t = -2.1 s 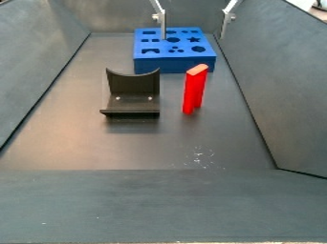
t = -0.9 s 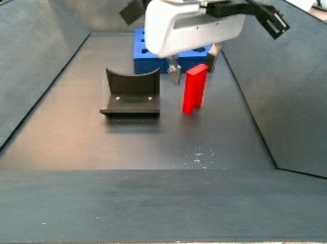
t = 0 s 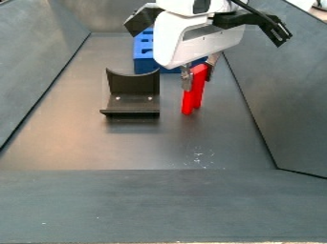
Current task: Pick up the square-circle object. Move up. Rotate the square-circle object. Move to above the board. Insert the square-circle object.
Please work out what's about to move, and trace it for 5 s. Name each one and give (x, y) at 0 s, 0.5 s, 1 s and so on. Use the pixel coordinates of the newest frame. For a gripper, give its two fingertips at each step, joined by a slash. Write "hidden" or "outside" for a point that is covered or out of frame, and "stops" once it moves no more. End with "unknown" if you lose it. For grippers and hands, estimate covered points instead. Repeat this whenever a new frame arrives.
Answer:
red two-pronged square-circle peg: (194, 89) (194, 90) (196, 86) (200, 64) (205, 37) (210, 12) (212, 9) (214, 8) stops
gripper: (191, 87)/(202, 82) (190, 89)/(202, 83) (193, 86)/(204, 80) (195, 65)/(208, 60) (200, 35)/(213, 31) outside outside outside outside outside outside

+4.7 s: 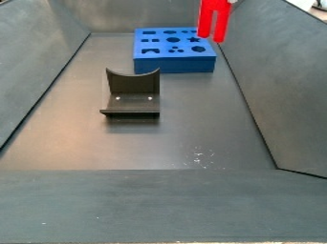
red two-pronged square-circle peg: (215, 9) (215, 9) (215, 9) (216, 10) (215, 9) (215, 9) (215, 9) (217, 11) (213, 31) (208, 57) (205, 78)
gripper: outside outside outside outside outside outside outside outside (223, 23)/(203, 23) (217, 52)/(199, 53) (213, 74)/(196, 74)

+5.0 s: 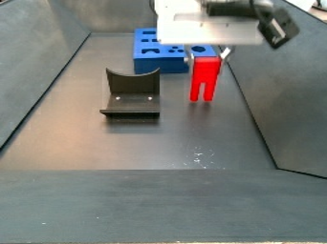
gripper: (213, 74)/(196, 74) (212, 77)/(195, 77) (223, 66)/(186, 66) (228, 48)/(189, 49) (225, 46)/(191, 52) (220, 43)/(196, 55) (214, 42)/(202, 57) (208, 41)/(210, 58) (201, 41)/(217, 58) (195, 42)/(223, 57) (191, 44)/(228, 55)

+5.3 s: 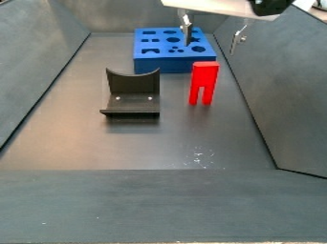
red two-pronged square-circle peg: (203, 82) (203, 82) (203, 82) (204, 76) (205, 67) (208, 39) (212, 7) hidden hidden hidden hidden
gripper: (189, 45)/(229, 53) (188, 48)/(229, 50) (189, 56)/(229, 56) (187, 78)/(223, 78) (196, 68)/(212, 68) (198, 37)/(216, 38) outside outside outside outside outside

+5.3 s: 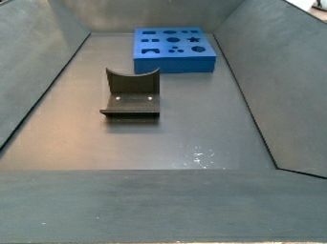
red two-pronged square-circle peg: hidden (178, 0) (179, 0) (186, 3) (185, 3) (181, 3) (180, 5) (183, 7) (185, 9) (188, 10) (189, 12)
gripper: outside outside outside outside outside (174, 0)/outside (173, 3)/(185, 1) (175, 4)/(187, 3) (178, 7)/(190, 6) (182, 8)/(194, 7) (183, 9)/(194, 8)

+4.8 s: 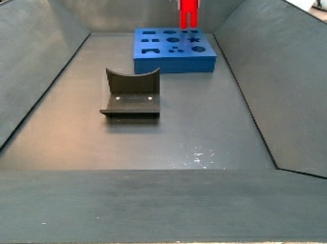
gripper: (182, 8)/(194, 6) (184, 11)/(195, 10) (182, 10)/(193, 9) (179, 9)/(191, 8) (180, 11)/(192, 9) (182, 12)/(193, 10) (182, 12)/(193, 10) (182, 12)/(193, 11) (182, 12)/(194, 11) (181, 12)/(192, 11) (185, 13)/(197, 12)

